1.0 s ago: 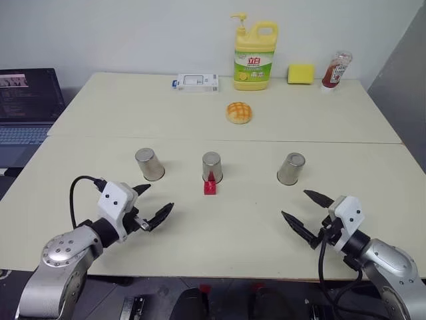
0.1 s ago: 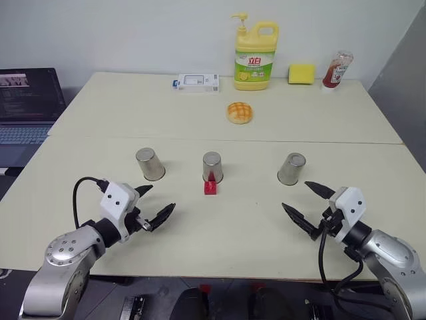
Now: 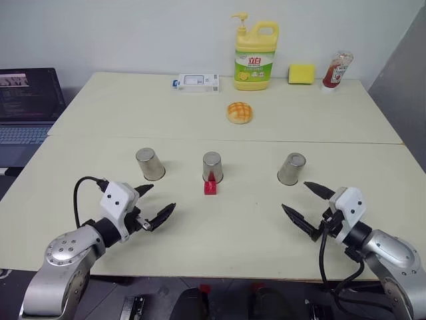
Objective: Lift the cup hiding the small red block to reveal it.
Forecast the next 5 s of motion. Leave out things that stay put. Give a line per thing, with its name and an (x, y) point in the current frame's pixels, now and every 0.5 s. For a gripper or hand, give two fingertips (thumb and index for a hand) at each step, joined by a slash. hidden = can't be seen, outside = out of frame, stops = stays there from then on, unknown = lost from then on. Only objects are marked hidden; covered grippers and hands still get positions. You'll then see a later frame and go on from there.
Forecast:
steel cup: (212, 167) (212, 167) (212, 167) (209, 161) (239, 170) (281, 176) (281, 176) (281, 176) (284, 172) (291, 161) (315, 168)
steel cup: (291, 169) (291, 169) (291, 169) (291, 169) (257, 168) (206, 167) stops
small red block: (210, 188) (210, 188) (210, 188) (210, 188) hidden hidden hidden hidden hidden (278, 179) (278, 179)
left gripper: (154, 185)/(176, 203) (157, 184)/(178, 203) (145, 194)/(168, 211) (146, 192)/(168, 210) (149, 190)/(171, 208) (160, 188)/(180, 209) (179, 186)/(194, 213) (195, 185)/(205, 216) (194, 186)/(204, 217) (194, 185)/(205, 216) (198, 183)/(209, 213)
right gripper: (304, 183)/(282, 204) (302, 186)/(281, 209) (303, 185)/(284, 208) (299, 188)/(280, 213) (298, 189)/(280, 214) (301, 187)/(281, 210) (305, 183)/(284, 203) (301, 175)/(280, 190) (296, 167)/(275, 177) (299, 157)/(278, 164) (319, 165)/(299, 173)
hand on the left: outside outside (248, 145)/(218, 129) (219, 164)/(196, 152) (250, 172)/(227, 169) (292, 177)/(271, 175) outside outside outside outside outside
hand on the right: outside outside outside outside (271, 158)/(250, 176) (215, 164)/(194, 175) outside outside outside outside outside

